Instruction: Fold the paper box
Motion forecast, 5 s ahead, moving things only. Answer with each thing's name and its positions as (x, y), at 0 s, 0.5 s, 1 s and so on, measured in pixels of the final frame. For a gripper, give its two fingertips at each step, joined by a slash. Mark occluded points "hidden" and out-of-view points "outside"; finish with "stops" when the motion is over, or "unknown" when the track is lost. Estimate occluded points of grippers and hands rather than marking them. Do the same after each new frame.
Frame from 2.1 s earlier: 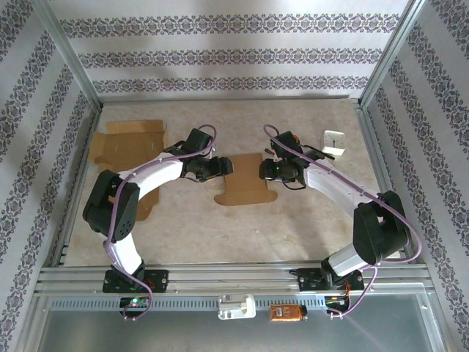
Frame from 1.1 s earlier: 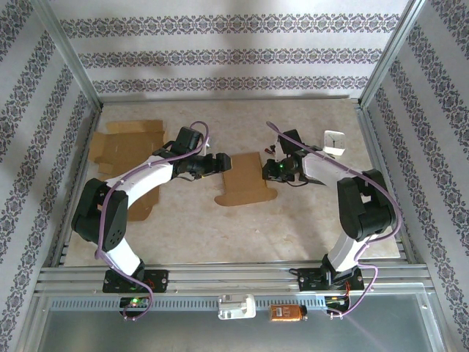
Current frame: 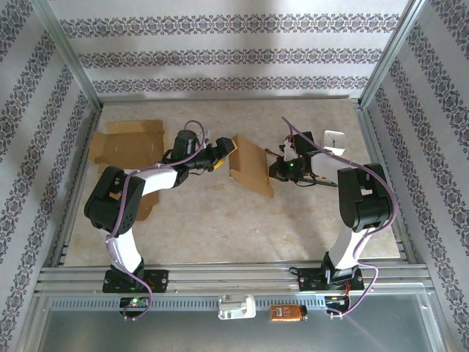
brown cardboard box: (251, 165) (249, 166) (243, 163) (235, 158) (233, 157) (237, 153) (238, 160) (236, 178) (234, 188) stops
robot's left gripper: (225, 158)/(236, 147) (234, 162)/(246, 153) (230, 165)/(238, 158) (226, 156)/(232, 147) (224, 158)/(229, 148) (228, 152)/(232, 141) (170, 118)/(188, 112) (171, 154)/(188, 181) (176, 166)/(187, 195) (184, 170)/(193, 200) (194, 162)/(207, 189)
robot's right gripper: (269, 176)/(269, 176) (268, 175)/(269, 176) (266, 158)/(279, 159) (236, 192)/(244, 166) (235, 168)/(239, 150) (239, 161)/(242, 150) (248, 166)/(250, 152) (236, 185)/(235, 174) (234, 196)/(232, 181) (231, 185)/(231, 164) (254, 174)/(263, 163)

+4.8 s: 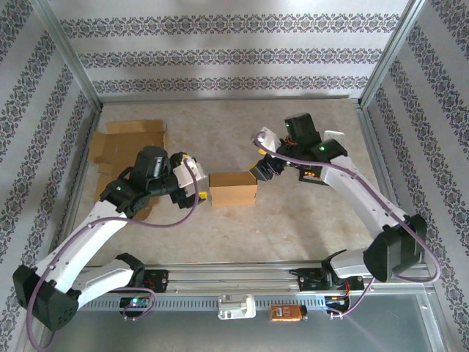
brown cardboard box: (233, 188) (233, 188) (234, 188) (233, 187) (232, 184) (232, 180) (233, 177) (235, 174) stops
robot's left gripper: (194, 165)/(205, 193) (192, 160)/(205, 185) (193, 162)/(205, 184) (197, 164)/(205, 175) (202, 167)/(206, 172) (206, 163)/(208, 165) (209, 164)/(211, 165) stops
robot's right gripper: (249, 169)/(259, 153) (256, 176)/(263, 169) (258, 175)/(260, 172) (258, 174)/(259, 172) (258, 173)/(259, 172) (255, 169)/(257, 168) (256, 160)/(258, 160) (257, 156)/(259, 157) stops

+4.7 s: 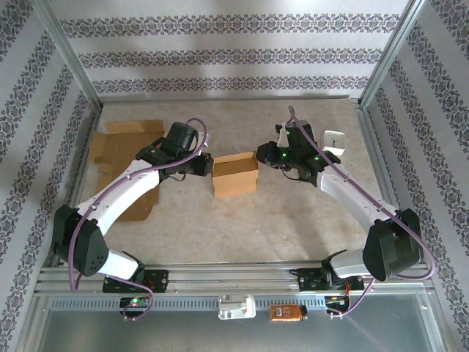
robot's right gripper: (256, 155)/(258, 156) (255, 155)/(257, 157) (261, 159)/(267, 160) (262, 160)/(263, 160) (259, 160)/(260, 160) (259, 162)/(260, 162) (261, 164)/(261, 164) (259, 166)/(259, 166) stops

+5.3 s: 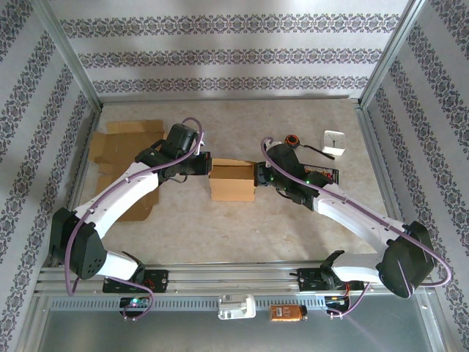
robot's left gripper: (210, 165)/(210, 165) (209, 166)/(209, 166) (211, 166)/(211, 166) (210, 170)/(212, 170) (209, 175)/(211, 175) (206, 179)/(213, 180) (198, 175)/(208, 174) (204, 171)/(213, 166) (209, 169)/(212, 168) (209, 172)/(210, 171) (203, 176)/(210, 173)
robot's right gripper: (257, 168)/(257, 168) (256, 168)/(257, 168) (256, 169)/(256, 169) (255, 173)/(256, 173) (255, 174)/(256, 174) (253, 181)/(262, 180) (263, 162)/(272, 164) (255, 166)/(260, 169) (254, 170)/(258, 172) (254, 173)/(257, 174) (255, 169)/(263, 171)

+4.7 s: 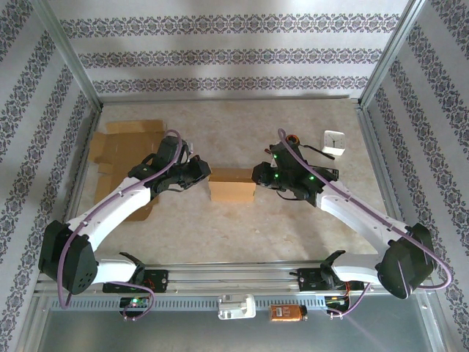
robot's left gripper: (209, 173)/(210, 172) (199, 178)/(212, 171) (207, 176)/(211, 174) (207, 176)/(210, 174) (210, 174)/(211, 174) (209, 175)/(214, 173) (198, 174)/(209, 171) (204, 174)/(206, 173) (207, 178)/(207, 178) (203, 179)/(208, 177) (199, 180)/(212, 176)
robot's right gripper: (255, 175)/(258, 176) (253, 165)/(266, 169) (254, 170)/(259, 171) (254, 173)/(260, 174) (252, 173)/(257, 174) (253, 173)/(258, 173) (254, 171)/(261, 172) (254, 175)/(260, 176) (257, 183)/(261, 183) (259, 187)/(265, 187) (256, 171)/(269, 174)

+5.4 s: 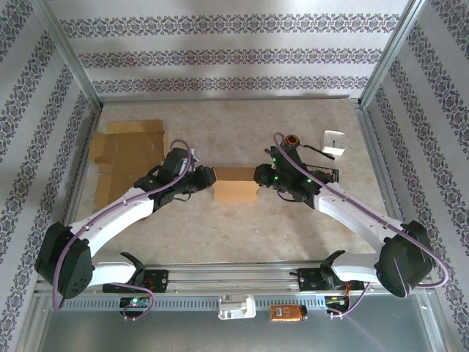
brown cardboard box: (236, 184) (236, 202) (236, 220) (237, 206) (238, 151) (240, 123) stops
flat cardboard box blank: (128, 170) (128, 170) (128, 170) (128, 170) (128, 170) (128, 170) (128, 170) (130, 171) (149, 178) (182, 192) (198, 204)
robot's left gripper: (211, 180)/(215, 178) (203, 199)/(213, 195) (198, 223)/(214, 218) (217, 212)/(225, 209) (218, 141)/(225, 136) (217, 126)/(231, 120) (164, 103)/(185, 98) (159, 150)/(170, 150) (177, 154)/(177, 154) (226, 183)/(227, 183) (199, 147)/(214, 146)
robot's right gripper: (257, 175)/(262, 176) (263, 196)/(270, 196) (264, 221)/(279, 226) (250, 217)/(257, 220) (247, 142)/(254, 145) (244, 120)/(260, 124) (249, 106)/(272, 109) (240, 158)/(263, 158) (240, 146)/(262, 151) (250, 145)/(272, 154) (255, 157)/(277, 162)

